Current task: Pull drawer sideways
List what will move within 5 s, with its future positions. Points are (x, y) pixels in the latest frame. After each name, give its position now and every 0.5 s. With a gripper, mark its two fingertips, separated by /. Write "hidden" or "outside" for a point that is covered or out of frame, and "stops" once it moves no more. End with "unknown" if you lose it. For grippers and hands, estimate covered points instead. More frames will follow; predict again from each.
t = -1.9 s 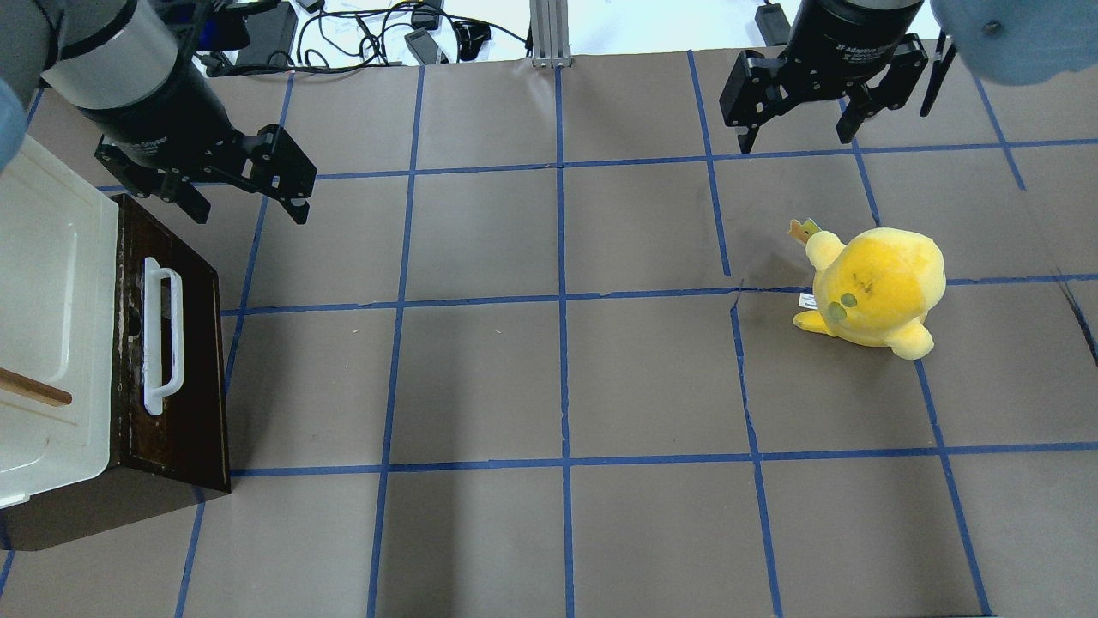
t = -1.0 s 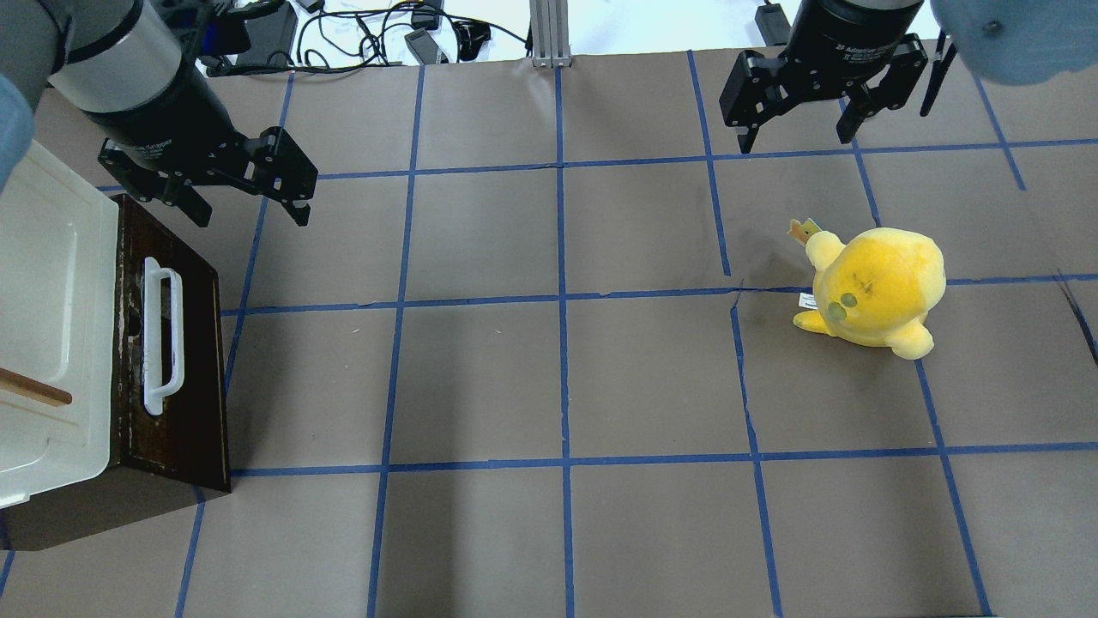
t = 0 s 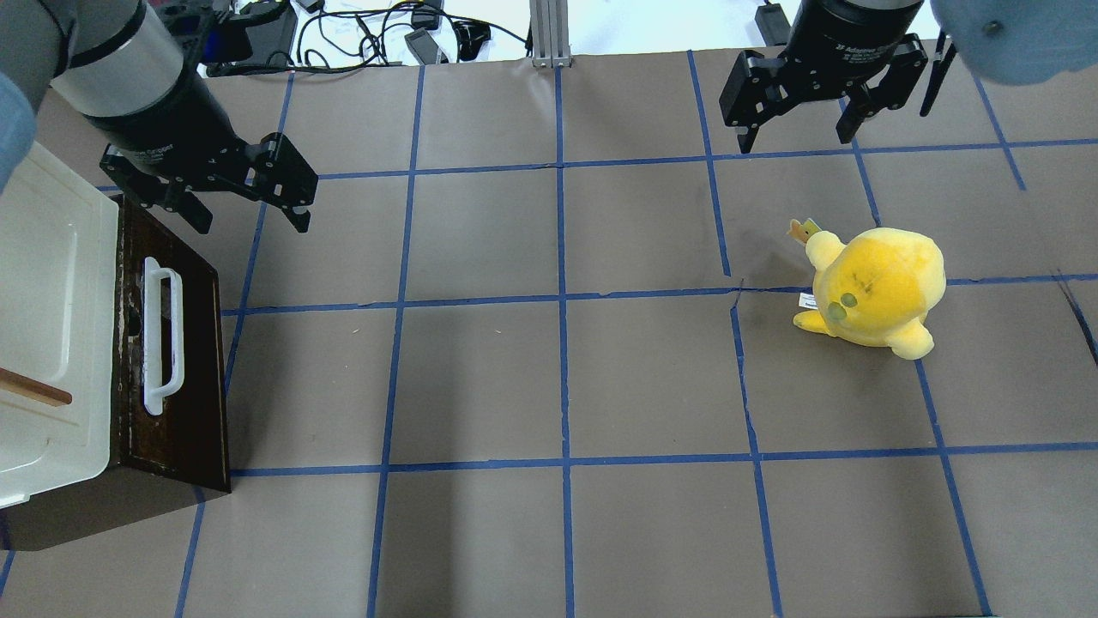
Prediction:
left gripper: (204, 232)/(304, 230) (199, 251)/(298, 251) (218, 271)/(310, 269) (214, 286)/(300, 289) (197, 290)/(279, 297) (176, 289)/(254, 299) (163, 295)/(232, 303) (163, 299)/(224, 306) (164, 306)/(220, 312) (159, 315)/(213, 319) (155, 319)/(211, 321)

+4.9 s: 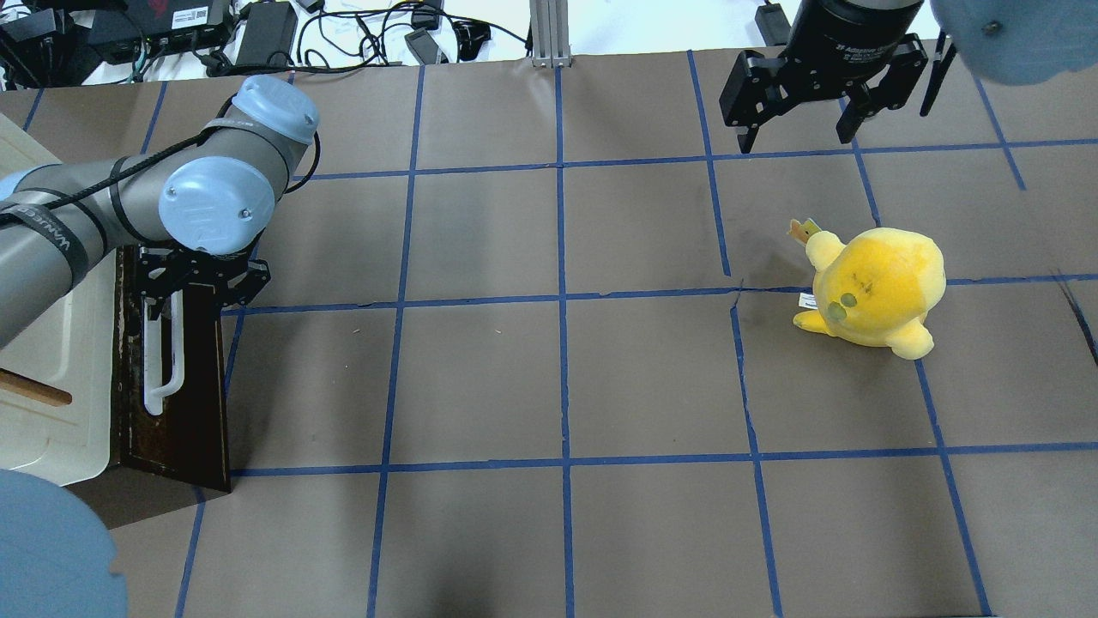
left gripper: (154, 319)/(211, 321) (159, 321)/(211, 323) (162, 322)/(208, 324) (165, 323)/(202, 325) (168, 324)/(195, 326) (170, 326)/(192, 327) (172, 328)/(190, 329) (174, 329)/(189, 329) (175, 328)/(191, 328) (178, 327)/(194, 327) (185, 325)/(201, 325)

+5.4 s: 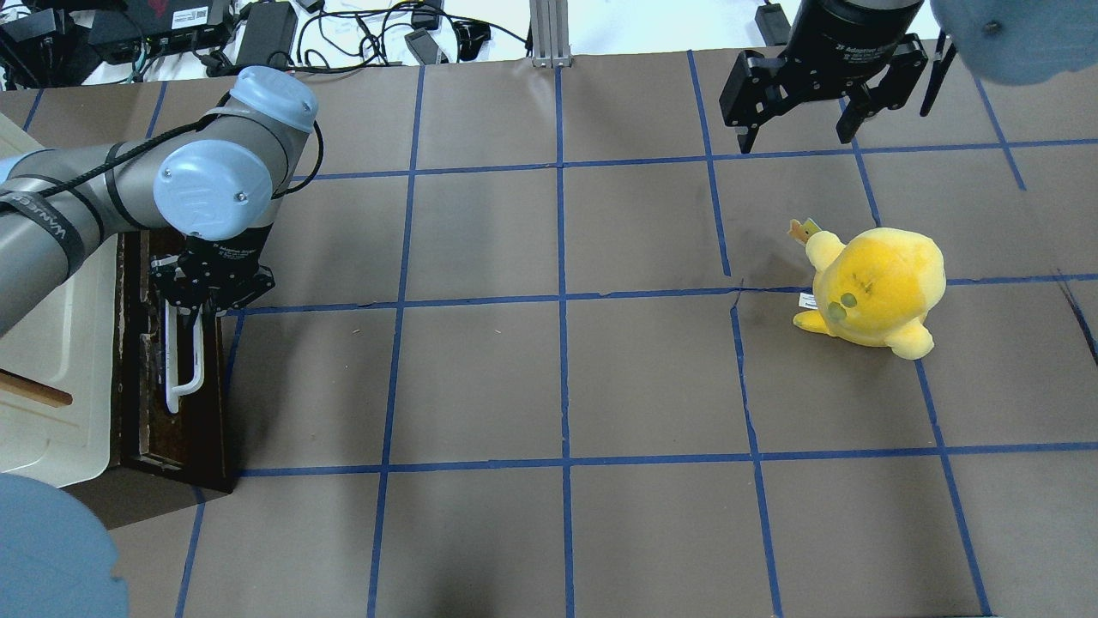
wooden drawer with white handle: (106, 352) (114, 349) (131, 346) (147, 343) (159, 341) (172, 339) (188, 335) (199, 333) stops
left gripper: (190, 323)/(206, 323) (198, 320)/(213, 320) (215, 317)/(231, 317) (231, 313)/(246, 313) (244, 312)/(259, 312) (257, 310)/(273, 310) (272, 306)/(288, 306) (285, 304)/(300, 304) (286, 304)/(303, 304) (286, 288)/(333, 286) (286, 266)/(371, 263)

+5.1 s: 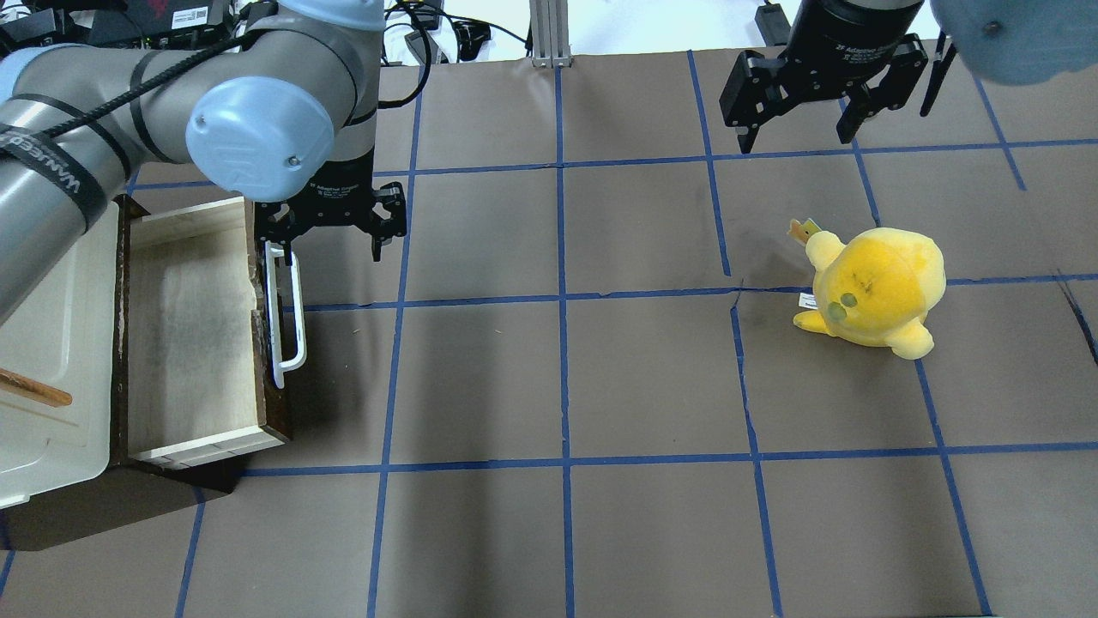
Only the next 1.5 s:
left gripper: (286, 263)/(377, 259) (289, 236)/(382, 232) (244, 216)/(337, 213) (208, 218)/(304, 221)

